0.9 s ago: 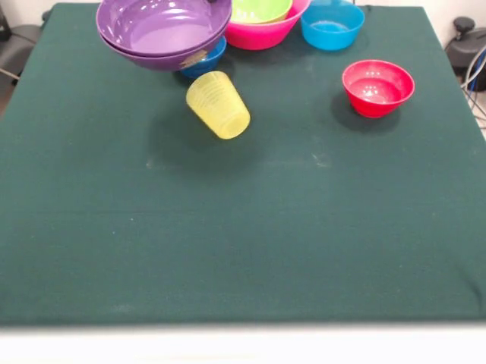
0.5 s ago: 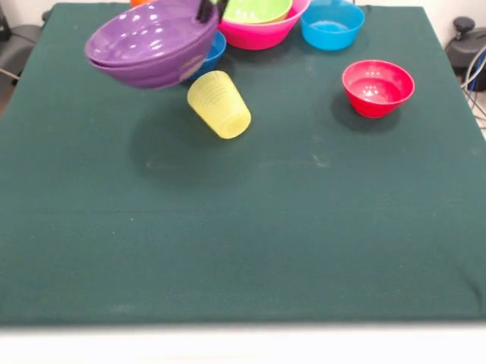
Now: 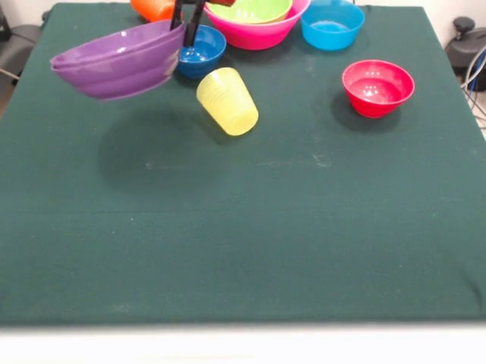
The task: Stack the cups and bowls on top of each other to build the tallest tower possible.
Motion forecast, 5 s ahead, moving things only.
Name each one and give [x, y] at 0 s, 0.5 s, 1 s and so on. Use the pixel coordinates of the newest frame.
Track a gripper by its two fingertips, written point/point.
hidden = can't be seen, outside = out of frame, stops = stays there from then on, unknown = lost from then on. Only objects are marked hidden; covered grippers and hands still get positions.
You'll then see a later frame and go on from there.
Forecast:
stacked purple bowls: [119, 60] [150, 85] [179, 118] [199, 146] [198, 161] stops
yellow cup: [227, 101] [234, 99] [240, 98] [240, 98] [231, 100] [223, 102] [225, 101] stops
robot gripper: [173, 34]/[188, 45] [198, 63]/[213, 69] [225, 96]/[241, 98] [234, 118]/[260, 120] [225, 124]/[263, 128] [224, 100]/[266, 105] [226, 7]/[266, 13] outside outside outside [238, 8]/[266, 11]

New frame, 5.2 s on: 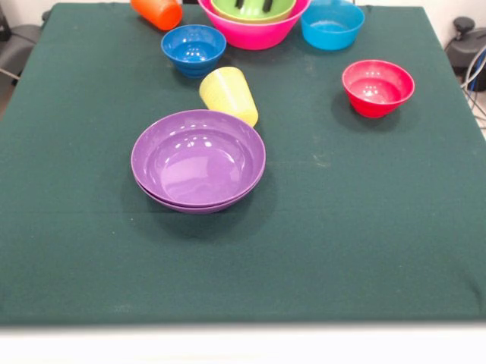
robot gripper: [238, 8]/[266, 11] [237, 9]/[265, 12] [237, 9]/[264, 12] [237, 6]/[265, 10] [238, 4]/[267, 10] [242, 9]/[272, 15] [249, 12]/[278, 18] [255, 11]/[283, 19] [257, 8]/[286, 16] [259, 10]/[289, 18] [260, 18]/[291, 27]

